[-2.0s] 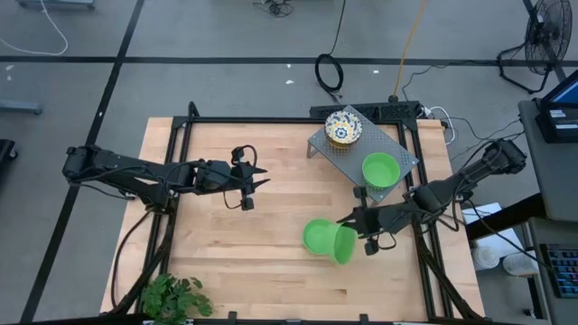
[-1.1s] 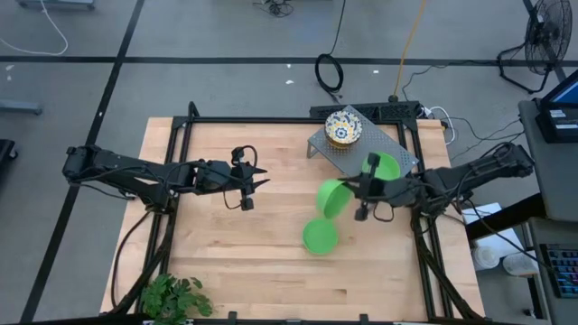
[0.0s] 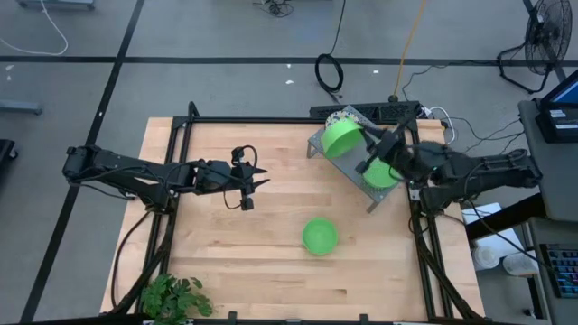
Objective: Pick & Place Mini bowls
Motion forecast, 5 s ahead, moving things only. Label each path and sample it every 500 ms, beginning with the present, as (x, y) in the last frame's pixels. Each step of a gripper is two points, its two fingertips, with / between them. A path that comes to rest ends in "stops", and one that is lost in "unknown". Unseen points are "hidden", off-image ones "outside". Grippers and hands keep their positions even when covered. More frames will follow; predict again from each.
green mini bowl: (341, 137) (371, 101) (386, 88) (396, 80) (384, 94) (381, 120) (392, 143) (392, 157) (387, 162) (382, 166) (381, 167)
robot's right gripper: (357, 125)/(357, 125) (391, 87)/(391, 87) (422, 70)/(422, 70) (449, 59)/(449, 59) (393, 82)/(393, 82) (390, 107)/(390, 107) (404, 132)/(404, 132) (403, 147)/(403, 147) (396, 151)/(396, 151) (390, 154)/(390, 154) (390, 155)/(391, 154)

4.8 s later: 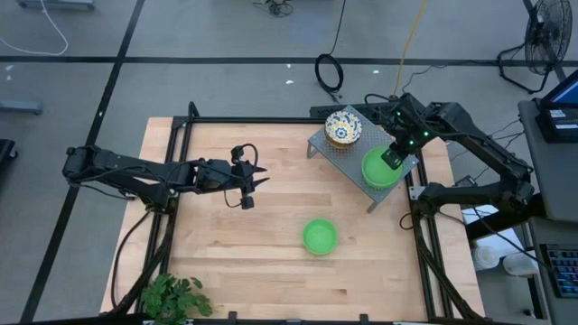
robot's right gripper: (390, 155)/(391, 154) (388, 155)/(391, 152) (378, 145)/(382, 140) (378, 147)/(379, 145) (383, 153)/(383, 153) (381, 156)/(381, 156) (376, 156)/(376, 156) (333, 171)/(333, 171) (314, 221)/(313, 216) (317, 227)/(317, 214) (318, 226)/(319, 215)

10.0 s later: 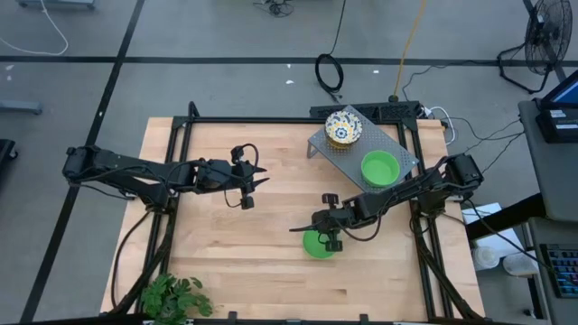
green mini bowl: (320, 241) (320, 241) (320, 241) (320, 241) (320, 241) (321, 237) (324, 232) (328, 222) (334, 213) (342, 198) (351, 179)
robot's right gripper: (318, 223)/(318, 223) (318, 223)/(318, 223) (318, 223)/(318, 223) (317, 223)/(316, 223) (316, 223)/(316, 223) (316, 220)/(316, 220) (318, 213)/(318, 213) (324, 201)/(324, 201) (331, 191)/(331, 191) (343, 179)/(343, 179) (358, 152)/(358, 152)

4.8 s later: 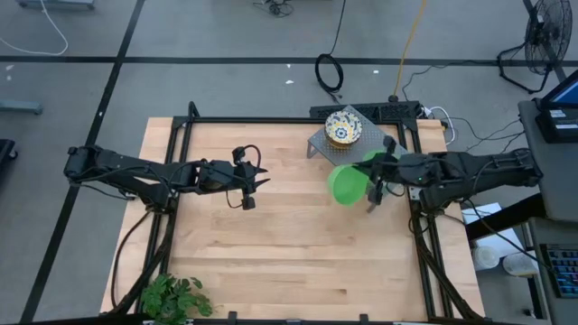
green mini bowl: (348, 184) (357, 171) (366, 157) (376, 148) (382, 155) (383, 161) (381, 164) stops
robot's right gripper: (353, 165)/(353, 165) (371, 134)/(371, 134) (388, 112)/(388, 112) (384, 137)/(384, 137) (392, 140)/(392, 140) (393, 147)/(393, 147) (391, 151)/(391, 151) (388, 156)/(388, 156) (387, 157)/(387, 156) (385, 157)/(389, 154) (384, 154)/(389, 149)

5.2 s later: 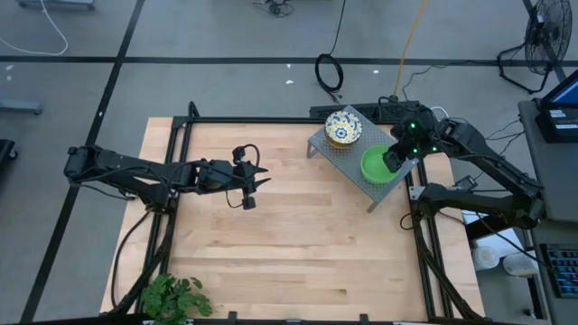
robot's left gripper: (269, 171)/(271, 178) (269, 171)/(271, 178) (269, 171)/(270, 178) (269, 170)/(271, 177) (268, 175)/(269, 182) (259, 182)/(260, 189) (242, 189)/(242, 196) (238, 193)/(238, 199) stops
robot's right gripper: (383, 154)/(390, 148) (384, 149)/(390, 143) (385, 144)/(387, 138) (368, 185)/(362, 178) (373, 238)/(368, 230) (380, 218)/(378, 213) (376, 222)/(374, 217) (371, 225)/(369, 220) (367, 222)/(366, 217) stops

